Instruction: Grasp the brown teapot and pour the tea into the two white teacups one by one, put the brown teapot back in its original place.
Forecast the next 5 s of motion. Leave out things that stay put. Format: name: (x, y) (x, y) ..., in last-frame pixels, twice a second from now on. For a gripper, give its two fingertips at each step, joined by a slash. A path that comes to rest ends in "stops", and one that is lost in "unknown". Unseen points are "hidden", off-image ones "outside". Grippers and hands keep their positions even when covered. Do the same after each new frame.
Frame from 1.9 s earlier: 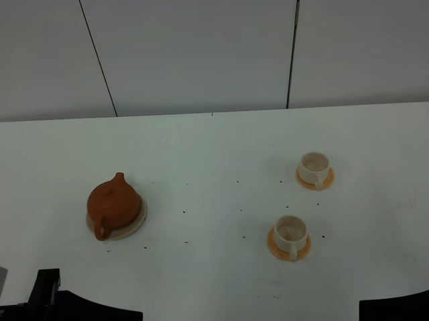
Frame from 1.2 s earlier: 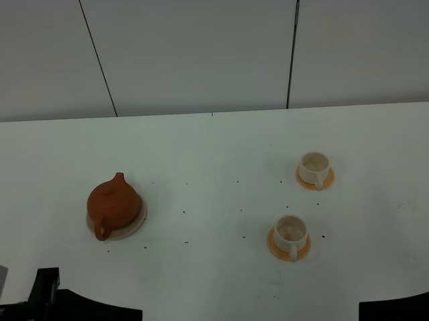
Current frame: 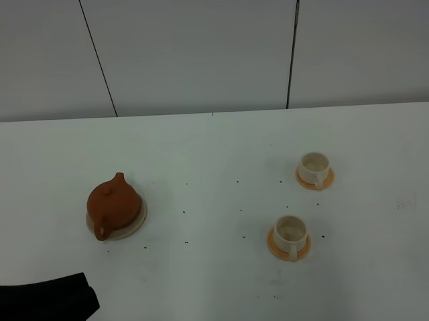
left gripper: (84, 276)/(96, 299) (79, 276)/(92, 297) (74, 269)/(88, 289) (69, 262)/(83, 281) (64, 258)/(78, 276) (36, 250)/(52, 263) outside outside outside outside (31, 205)/(54, 207)

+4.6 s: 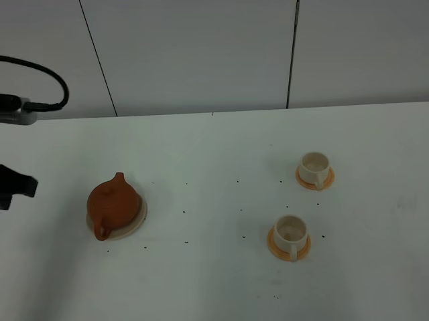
left gripper: outside (31, 205)/(54, 207) (45, 215)/(67, 217) (71, 216)/(93, 219) (81, 220)/(103, 223) (80, 223)/(103, 227) (86, 223)/(109, 226) (87, 226)/(110, 230) (89, 228)/(111, 232) stops

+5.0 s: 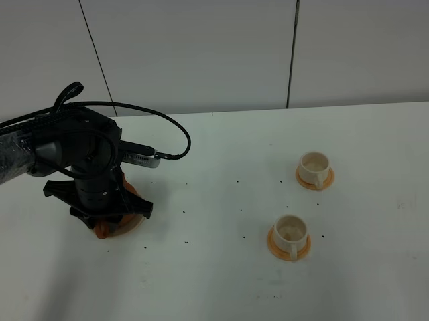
brown teapot: (113, 205) (115, 204) (117, 203) (117, 201) (117, 199) (125, 191) (141, 155) (169, 155) (218, 139) (246, 145) (267, 148)
left gripper: (91, 229)/(112, 231) (93, 230)/(110, 233) (97, 230)/(107, 232) (98, 227)/(108, 229) (97, 223)/(106, 225) (99, 213)/(107, 216) (106, 171)/(112, 176) (134, 165)/(139, 171) (186, 146)/(190, 152) (215, 151)/(220, 157) (235, 154)/(240, 160)

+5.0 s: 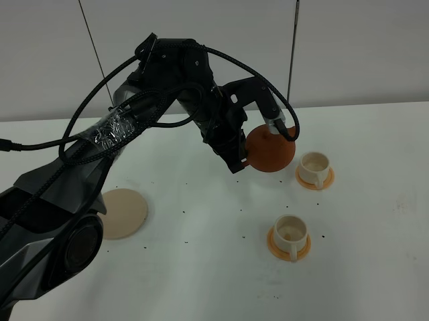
brown teapot: (269, 148) (280, 144) (280, 139) (278, 139) (271, 138) (271, 140) (276, 147) (276, 143) (277, 138) stops
left gripper: (237, 154)/(242, 160) (248, 151)/(253, 157) (250, 147)/(255, 153) (248, 147)/(253, 153) (242, 145)/(247, 151) (242, 146)/(247, 152) (247, 152)/(251, 158) (246, 148)/(250, 155) (246, 144)/(250, 151) (246, 142)/(250, 149) (244, 142)/(248, 148)

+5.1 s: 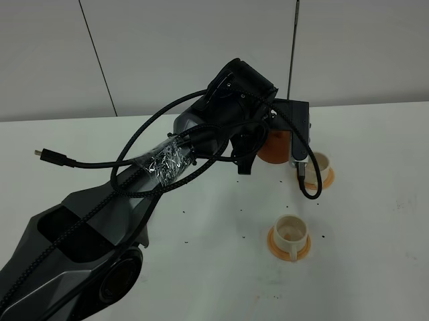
left gripper: (244, 142)/(247, 148) (242, 141)/(245, 148) (239, 137)/(242, 144) (246, 139)/(249, 146) (246, 140)/(249, 148) (243, 143)/(246, 150) (243, 146)/(247, 153) (247, 150)/(251, 156) (242, 150)/(247, 157) (242, 145)/(246, 151) (248, 142)/(252, 149)

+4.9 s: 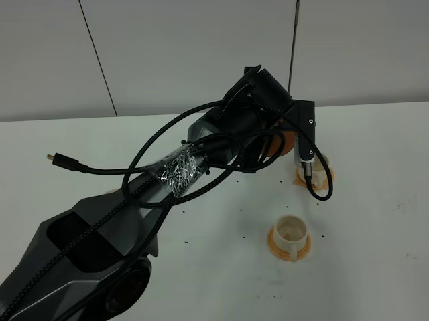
brown teapot: (275, 135) (282, 153) (284, 150) (285, 147) (284, 144) (284, 143) (285, 141) (287, 138) (290, 137) stops
left gripper: (246, 138)/(251, 145) (253, 154)/(257, 161) (254, 150)/(258, 157) (256, 147)/(259, 153) (254, 143)/(258, 150) (254, 141)/(257, 148) (255, 138)/(259, 144) (257, 134)/(261, 141) (260, 132)/(263, 139) stops

